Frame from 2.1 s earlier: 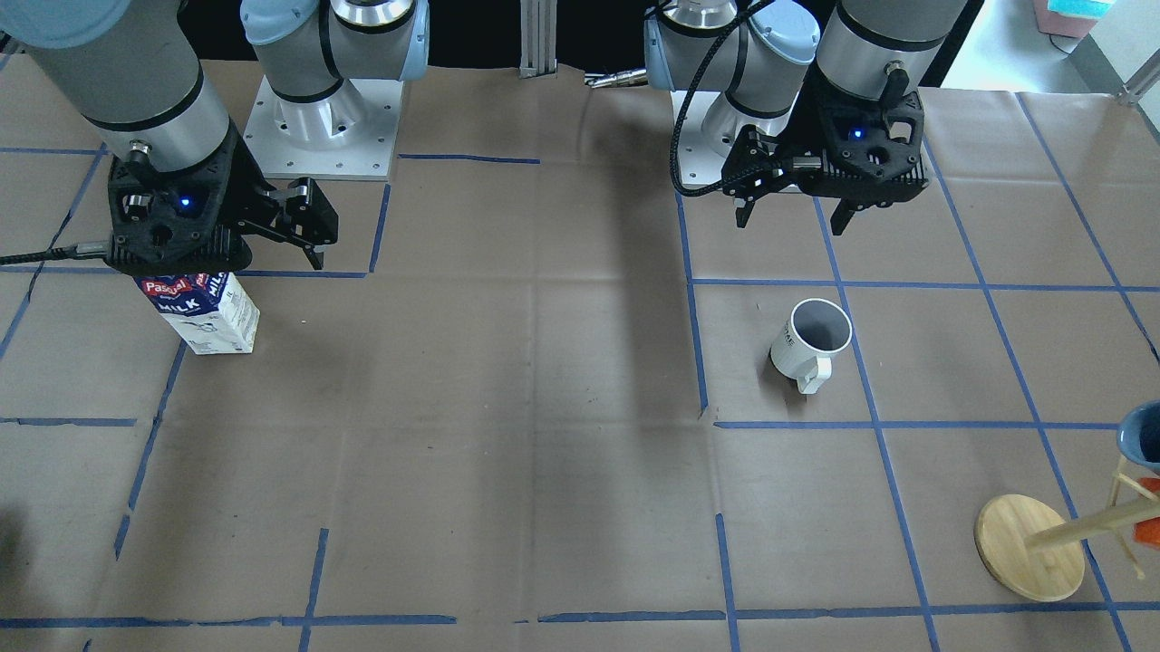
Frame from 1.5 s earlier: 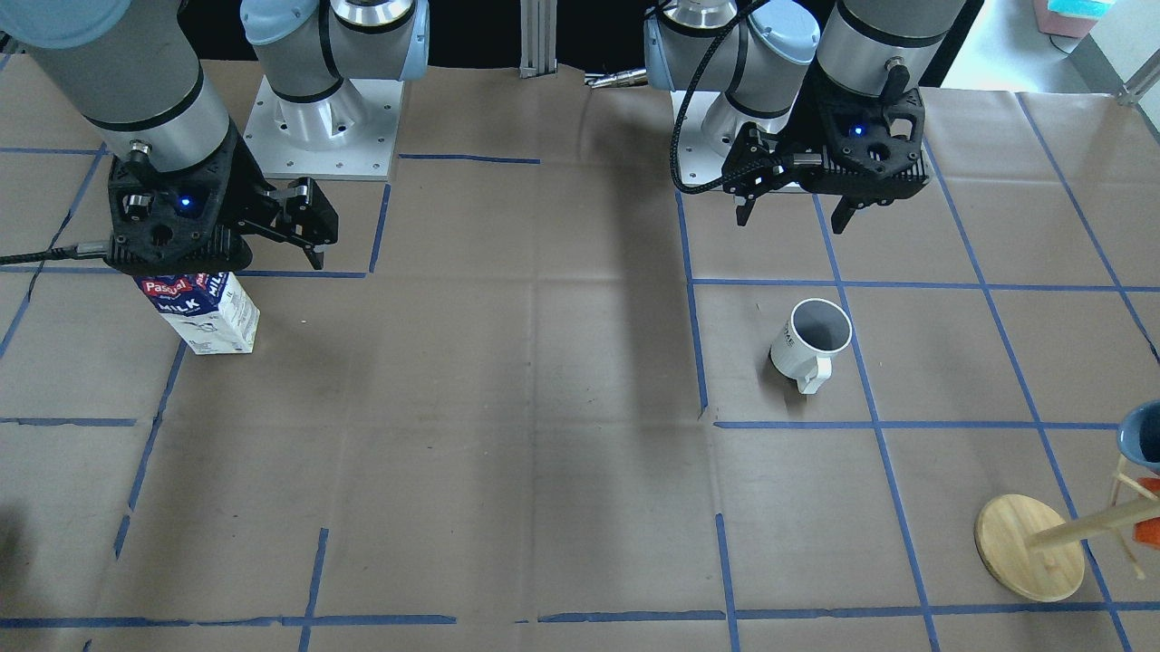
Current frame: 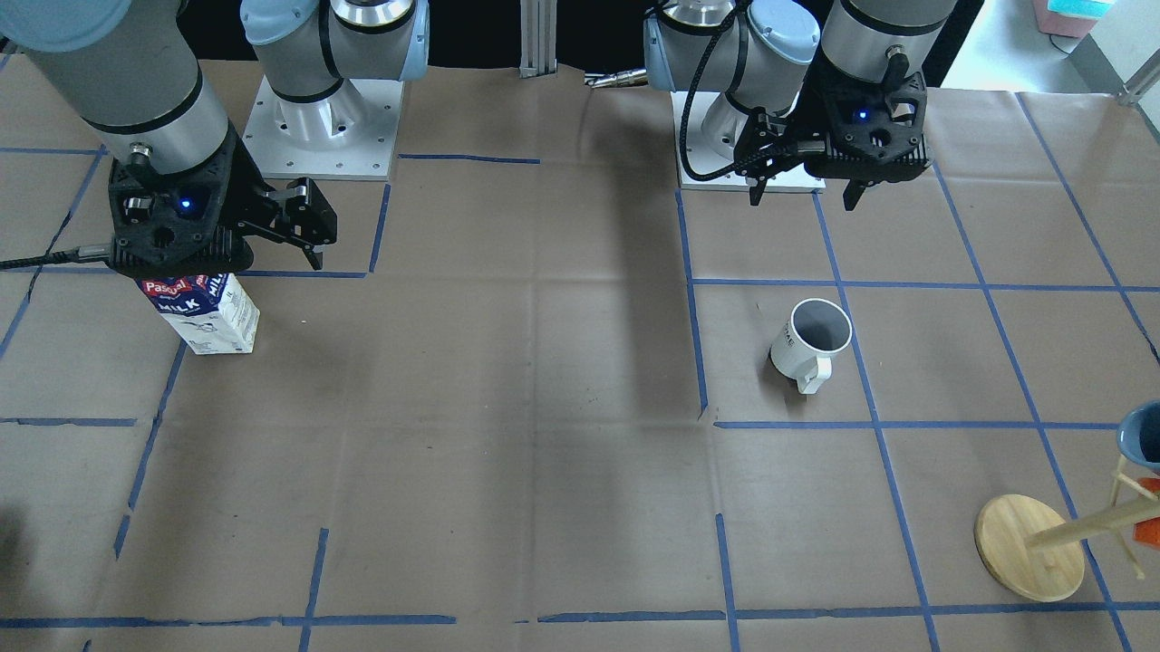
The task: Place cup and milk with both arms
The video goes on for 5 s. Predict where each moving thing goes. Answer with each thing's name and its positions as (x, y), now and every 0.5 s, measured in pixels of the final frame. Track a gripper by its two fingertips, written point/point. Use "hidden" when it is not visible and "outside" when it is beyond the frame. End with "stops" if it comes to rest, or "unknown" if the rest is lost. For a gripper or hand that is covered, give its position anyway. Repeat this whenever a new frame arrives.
white mug: (812, 344) (812, 344) (812, 344) (811, 344) (810, 344) (808, 344) (807, 346) (805, 347) (800, 376) (767, 422) (681, 479)
robot's left gripper: (841, 207)/(756, 203) (866, 228)/(786, 223) (882, 285)/(812, 276) (888, 323)/(823, 313) (879, 338)/(817, 328) (868, 340)/(815, 331) (854, 343)/(821, 337) (839, 342)/(836, 342) (857, 364)/(855, 363) (813, 412)/(810, 411) (725, 472)/(722, 471)

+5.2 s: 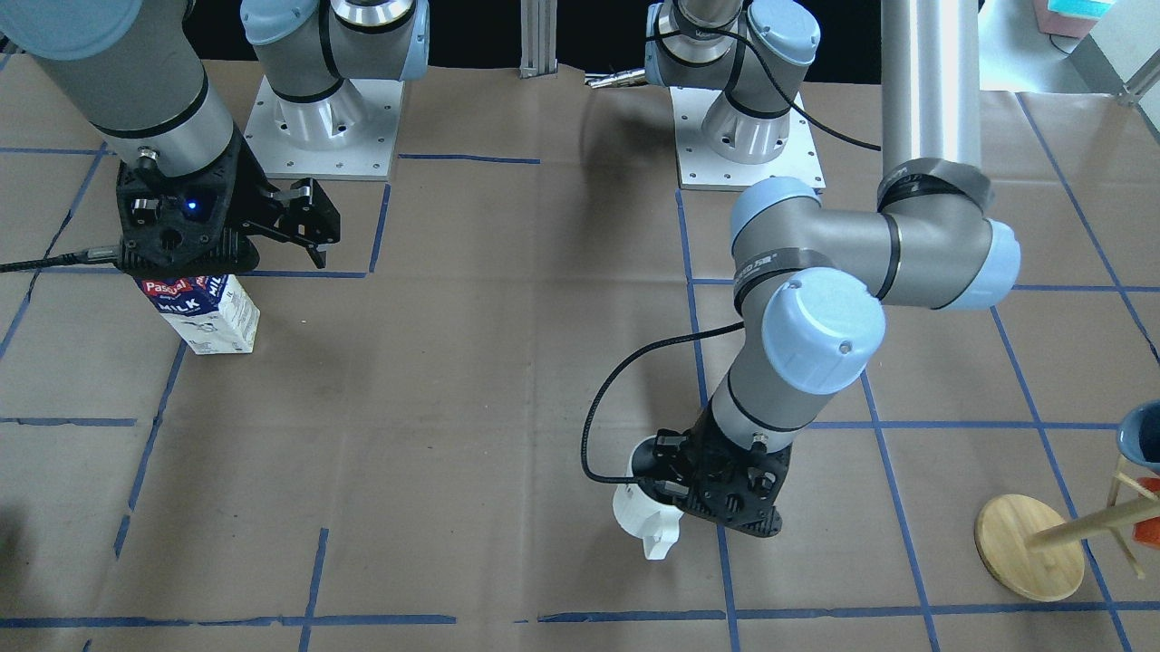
white mug: (652, 498) (604, 510) (555, 522) (549, 523) (554, 522) stops
robot's left gripper: (694, 494)/(691, 492) (607, 544)/(604, 542) (577, 540)/(574, 539) (580, 535)/(577, 533) (593, 531)/(591, 530) (602, 533)/(587, 525) (633, 523)/(576, 493) (690, 414)/(610, 381) (763, 259)/(677, 238) (815, 195)/(730, 183) (819, 198)/(736, 188)
robot's right gripper: (319, 261)/(226, 267) (323, 255)/(231, 261) (320, 255)/(228, 261) (258, 250)/(164, 259) (181, 225)/(87, 235) (147, 216)/(54, 227) (149, 221)/(60, 230) (176, 253)/(92, 261) (202, 260)/(124, 268) (218, 260)/(144, 268) (208, 261)/(152, 267)

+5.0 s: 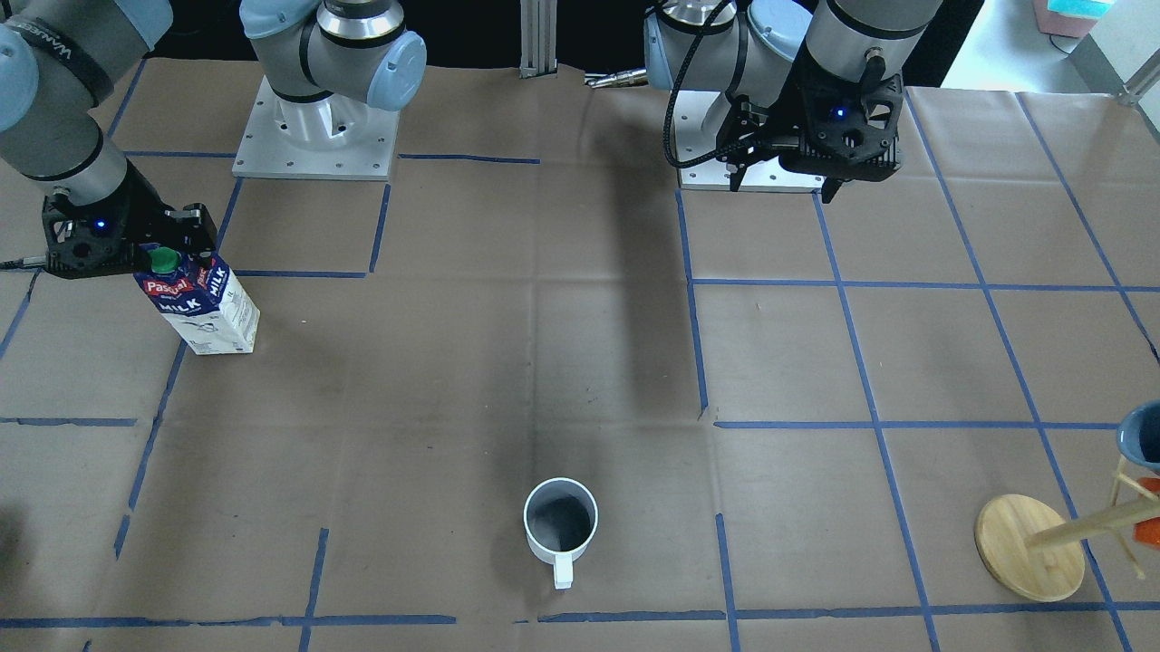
blue and white milk carton with green cap: (198, 295) (163, 298) (128, 301) (114, 324) (181, 399) (306, 496) hidden hidden hidden hidden (477, 518)
robot's left gripper: (819, 199)/(736, 189) (826, 191)/(742, 182) (839, 195)/(755, 188) (854, 195)/(770, 191) (857, 187)/(772, 184) (861, 177)/(775, 173) (862, 160)/(777, 156) (873, 154)/(787, 152) stops
robot's right gripper: (208, 261)/(152, 267) (194, 264)/(160, 267) (136, 262)/(94, 264) (88, 268)/(40, 270) (166, 341)/(114, 343) (348, 486)/(298, 486) (470, 542)/(426, 541) (495, 521)/(456, 520) (501, 512)/(459, 512) (510, 513)/(425, 511) (440, 457)/(341, 460)

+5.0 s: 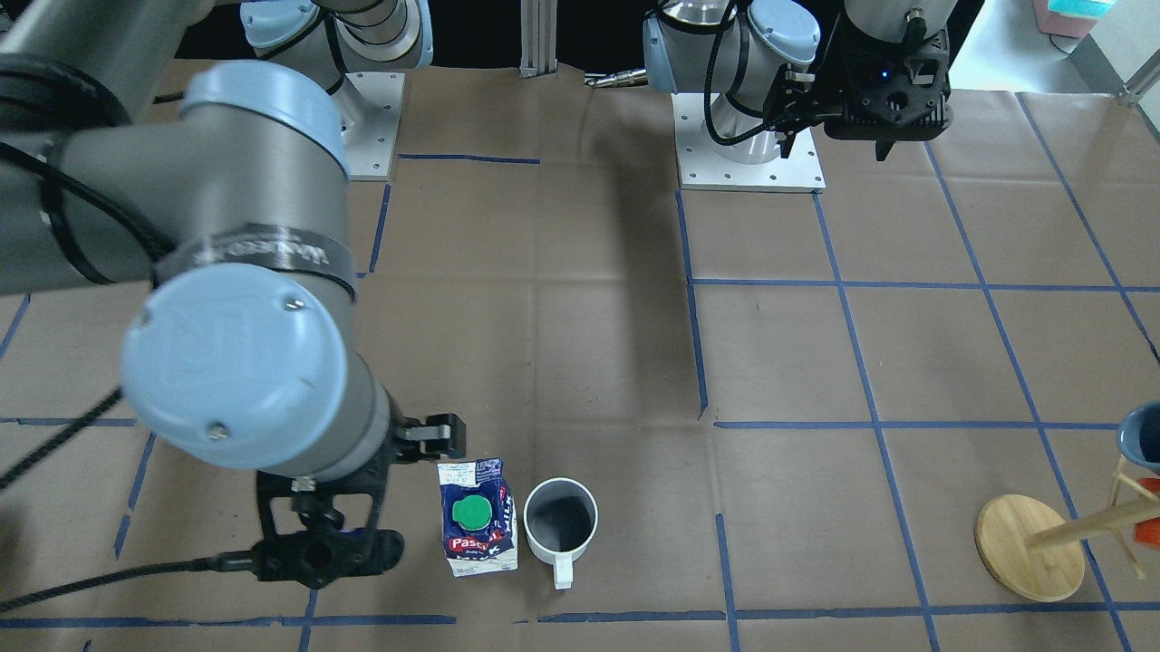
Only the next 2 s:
robot's left gripper: (873, 156)/(787, 154) (871, 147)/(786, 145) (863, 151)/(779, 148) (840, 155)/(759, 149) (843, 155)/(761, 148)
robot's right gripper: (431, 450)/(332, 453) (336, 340)/(231, 343) (305, 256)/(209, 257) (302, 225)/(209, 219) (321, 207)/(232, 197)

